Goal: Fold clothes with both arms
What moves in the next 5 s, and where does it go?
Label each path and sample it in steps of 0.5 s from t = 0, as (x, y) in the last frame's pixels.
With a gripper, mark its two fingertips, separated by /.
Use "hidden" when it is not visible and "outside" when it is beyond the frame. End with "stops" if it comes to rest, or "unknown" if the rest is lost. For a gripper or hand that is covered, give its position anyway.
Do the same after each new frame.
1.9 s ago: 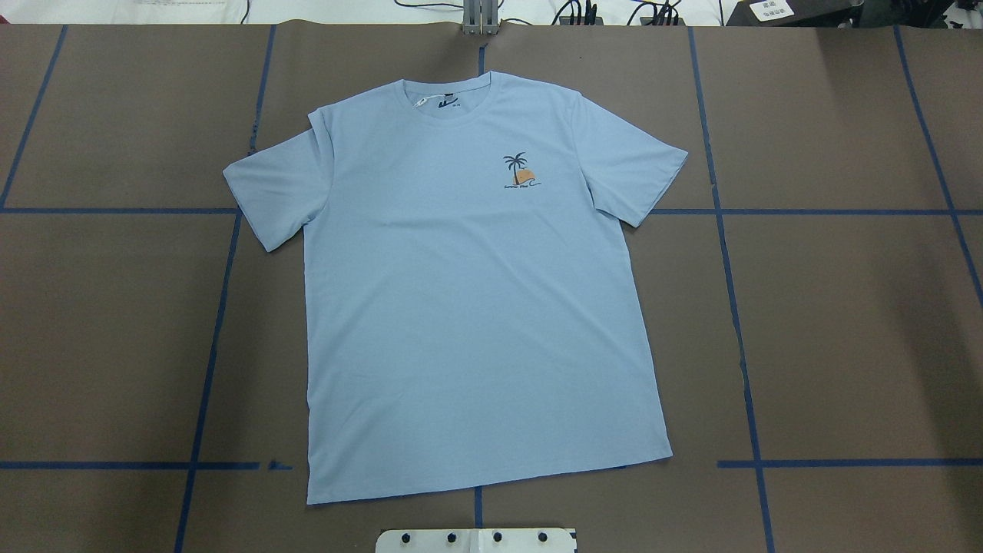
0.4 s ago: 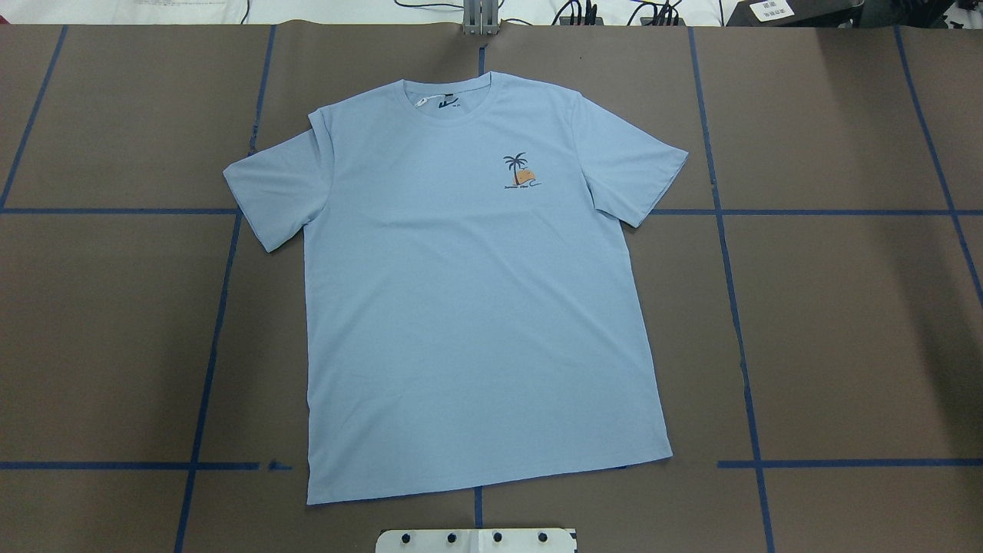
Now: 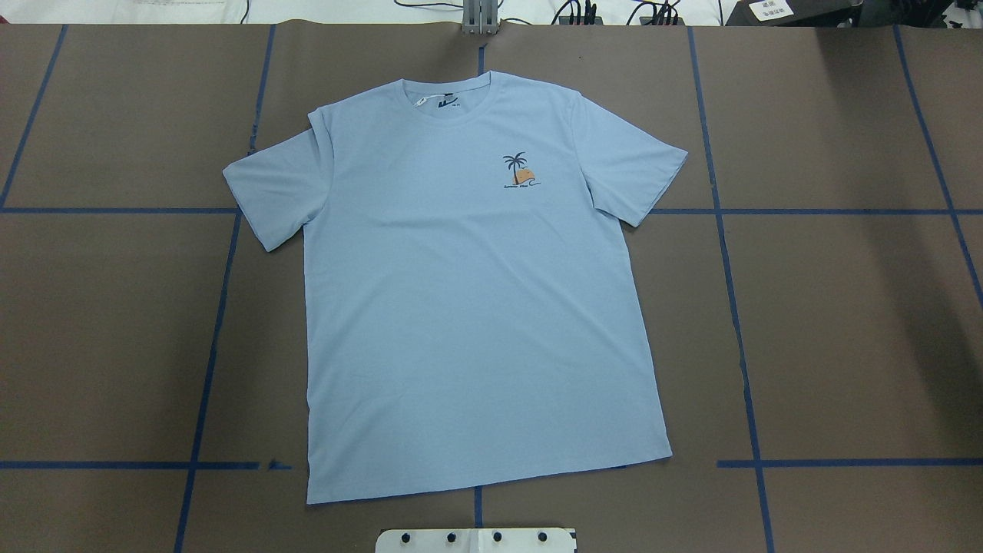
robot's right gripper: (931, 85)/(981, 80) (737, 82)/(785, 87) (668, 128)/(706, 131) (661, 148)/(693, 150) (666, 152)/(694, 153) (674, 153)/(682, 154) (662, 139)/(662, 139) (593, 132)/(593, 132) (542, 154)/(543, 154) (517, 159)/(540, 161) (524, 111)/(579, 114)

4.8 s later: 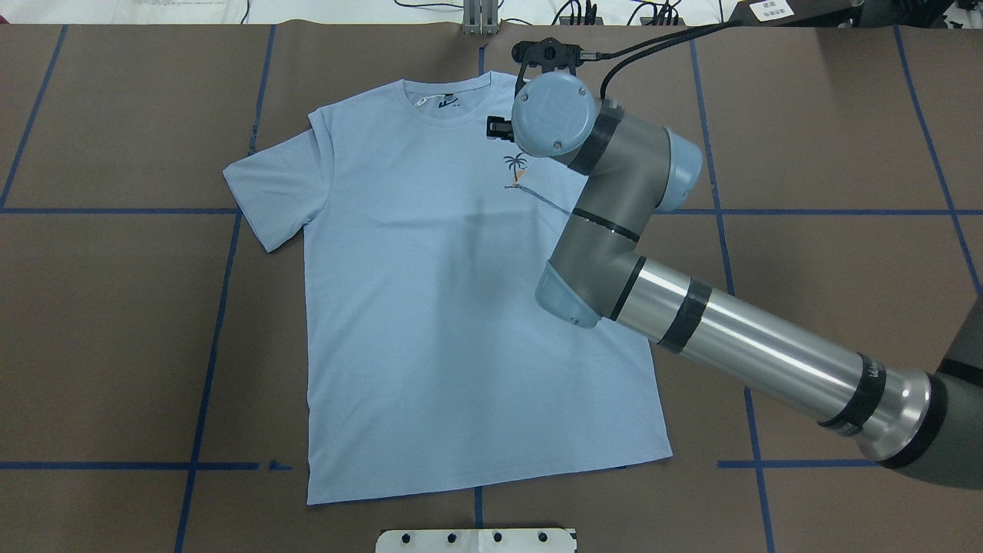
robot's left gripper: outside outside/(34, 104) (159, 118)/(192, 121) (223, 147)/(251, 146) (224, 160)/(252, 160) (227, 166)/(253, 166) (239, 165)/(248, 165) (266, 152)/(267, 152) (359, 158)/(360, 158) (379, 163)/(380, 163) (359, 165)/(395, 162)
robot's right gripper: (512, 132)/(559, 135) (575, 71)/(633, 71) (680, 43)/(737, 37) (697, 42)/(755, 36) (698, 44)/(756, 37) (699, 44)/(756, 38) (699, 45)/(756, 38) (699, 45)/(756, 38) (697, 47)/(754, 40) (692, 51)/(749, 45) (665, 86)/(721, 84)

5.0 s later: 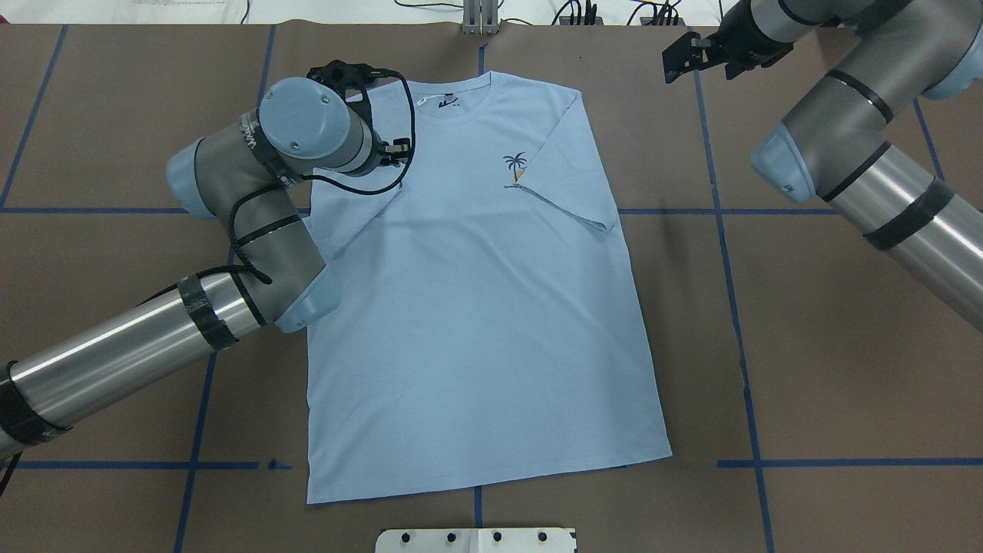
robot's left gripper: (361, 164)/(395, 162) (339, 212)/(395, 210) (319, 322)/(376, 318) (313, 459)/(362, 448) (302, 494)/(344, 484) (309, 494)/(340, 486) (321, 492)/(333, 489) (331, 491)/(332, 491) (339, 480)/(340, 479) (343, 467)/(345, 467) (343, 466)/(345, 465)
robot's right gripper: (668, 81)/(723, 78) (654, 192)/(710, 200) (667, 336)/(723, 355) (650, 381)/(703, 402) (649, 382)/(702, 403) (649, 381)/(703, 403) (649, 382)/(703, 403) (655, 387)/(703, 408) (677, 415)/(714, 431) (670, 431)/(708, 445) (648, 433)/(684, 446)

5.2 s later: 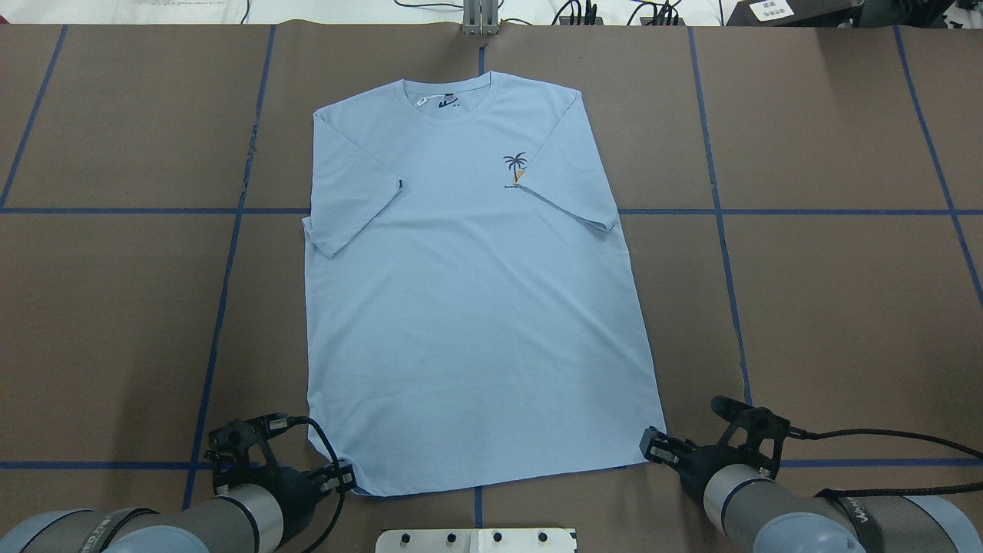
light blue t-shirt: (473, 293) (473, 293) (473, 293) (473, 293) (484, 308) (493, 345) (492, 317) (489, 269) (487, 233) stops
robot's left gripper: (343, 466)/(345, 465) (343, 465)/(344, 465) (343, 465)/(344, 465) (344, 466)/(345, 465) (347, 472)/(348, 472) (306, 506)/(307, 506) (319, 351)/(321, 351) (309, 200)/(311, 200) (318, 146)/(319, 146) (329, 142)/(330, 142) (336, 161)/(337, 161)
robot's right gripper: (648, 432)/(682, 444) (651, 434)/(673, 442) (650, 441)/(668, 447) (660, 444)/(660, 444) (677, 454)/(679, 454) (718, 437)/(720, 438) (716, 302)/(717, 303) (695, 174)/(696, 174) (654, 133)/(655, 133) (631, 121)/(632, 121) (621, 145)/(622, 145)

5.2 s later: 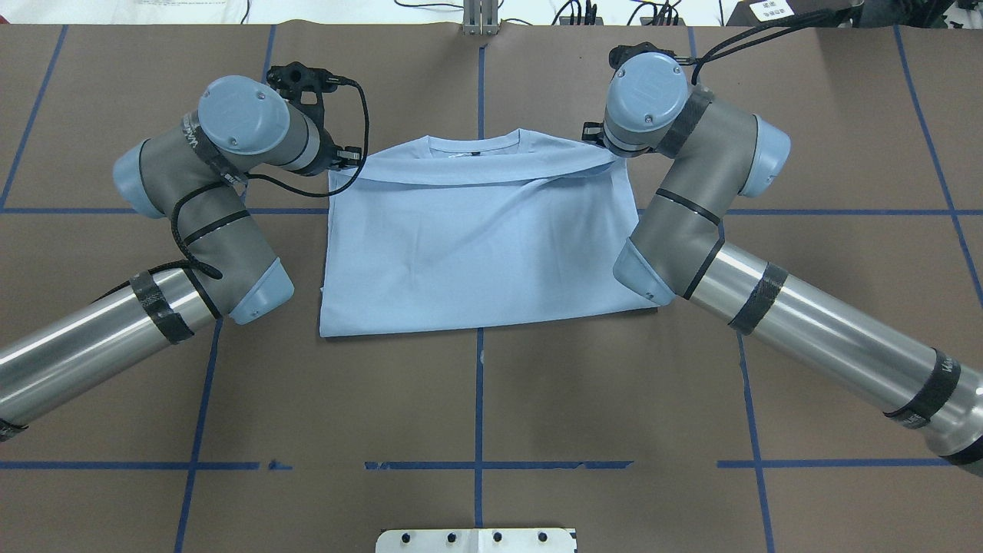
light blue t-shirt: (485, 235) (485, 235) (485, 235) (485, 235) (485, 235) (485, 235) (477, 232) (455, 224) (422, 199) (401, 181) (401, 181)
robot's left gripper: (339, 167)/(340, 167) (330, 168)/(345, 169) (301, 225)/(353, 232) (296, 297)/(344, 301) (317, 316)/(345, 317) (331, 327)/(345, 328) (326, 320)/(326, 320) (257, 206)/(257, 207) (262, 102)/(263, 102) (266, 83)/(280, 88) (245, 83)/(293, 98)
robot's right gripper: (618, 151)/(619, 151) (611, 145)/(628, 147) (603, 129)/(656, 132) (600, 127)/(655, 129) (600, 127)/(655, 129) (601, 127)/(656, 130) (602, 128)/(658, 131) (602, 128)/(657, 131) (598, 124)/(654, 128) (570, 131)/(622, 143) (522, 164)/(560, 183)

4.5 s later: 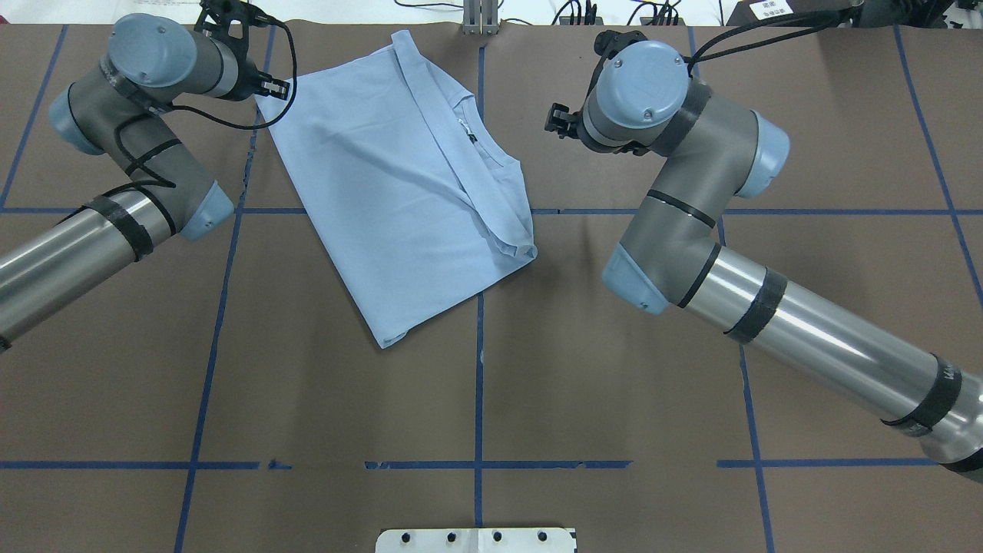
light blue t-shirt: (401, 181) (401, 181) (401, 181) (401, 181) (401, 181) (401, 181) (411, 197) (440, 232) (465, 261) stops
robot's left gripper: (263, 83)/(283, 89) (244, 83)/(292, 99) (239, 88)/(287, 104) (236, 90)/(285, 105) (236, 90)/(285, 106) (236, 90)/(284, 105) (237, 89)/(285, 104) (239, 89)/(287, 104) (243, 89)/(291, 103) stops
robot's right gripper: (563, 133)/(615, 147) (520, 167)/(556, 186) (514, 192)/(544, 206) (513, 204)/(540, 216) (514, 207)/(536, 216) (523, 210)/(524, 211) (526, 220)/(526, 220) (553, 311)/(554, 311) (554, 353)/(581, 358) (525, 388)/(582, 384) (521, 401)/(564, 388)

